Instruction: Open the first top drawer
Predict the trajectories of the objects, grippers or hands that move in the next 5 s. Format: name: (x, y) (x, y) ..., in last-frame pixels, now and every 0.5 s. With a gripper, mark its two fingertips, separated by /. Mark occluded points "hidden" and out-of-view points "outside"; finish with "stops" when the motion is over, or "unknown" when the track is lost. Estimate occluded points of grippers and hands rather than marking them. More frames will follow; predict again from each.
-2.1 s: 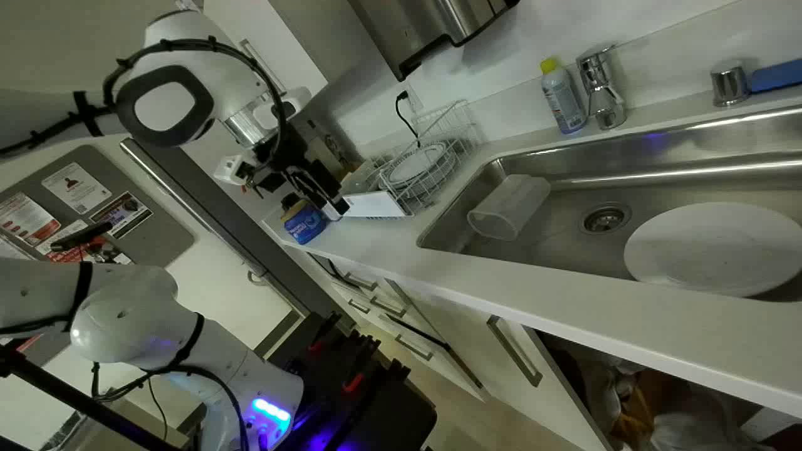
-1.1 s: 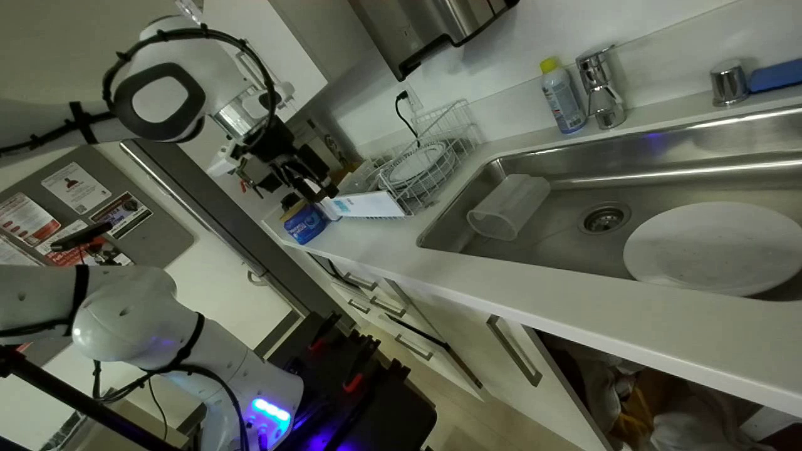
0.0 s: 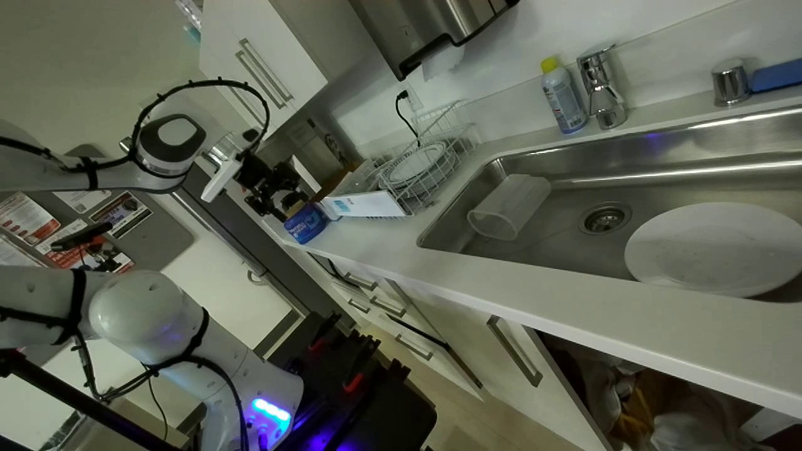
gripper: (307, 200)/(287, 219) (294, 205)/(275, 229) (286, 222)/(274, 248) (289, 235)/(280, 259) (289, 238)/(279, 262) (274, 251)/(267, 277) (271, 248)/(274, 273) (283, 260)/(285, 284) (284, 260)/(289, 284) (289, 270)/(299, 291) (310, 281)/(321, 301)

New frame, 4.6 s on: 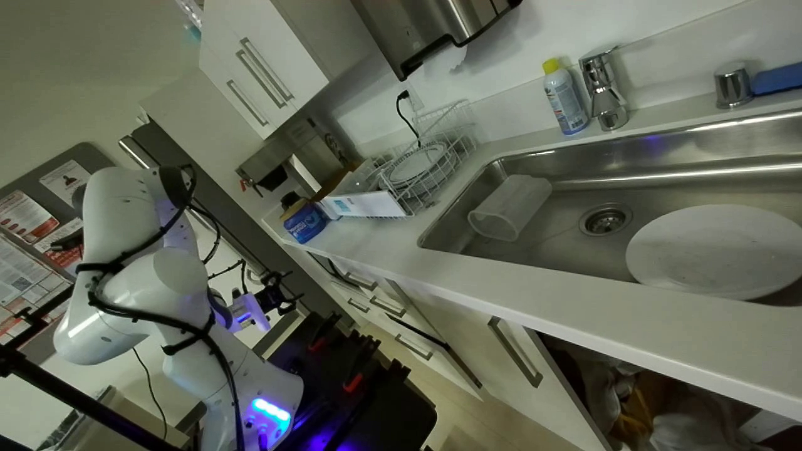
white wooden drawer with metal handle: (370, 289) (370, 289) (370, 289) (370, 289) (370, 289) (370, 289) (370, 289) (370, 289) (369, 290) (364, 292) (354, 298)
gripper: (293, 273)/(304, 293) (313, 284)/(324, 302) (316, 286)/(326, 304) (320, 282)/(334, 298) (325, 279)/(342, 293) (333, 274)/(350, 287) (341, 269)/(357, 282) (348, 269)/(357, 277) (352, 272)/(355, 275) (344, 282)/(347, 284) (324, 304)/(327, 306)

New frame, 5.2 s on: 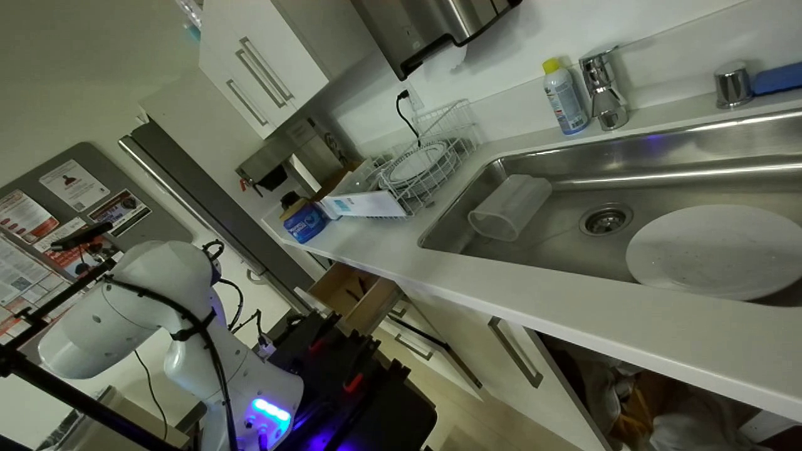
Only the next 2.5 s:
gripper: (317, 312)/(319, 314) (307, 322)/(310, 324) (294, 321)/(305, 332) (269, 320)/(280, 339) (253, 297)/(264, 316) (236, 272)/(248, 291)

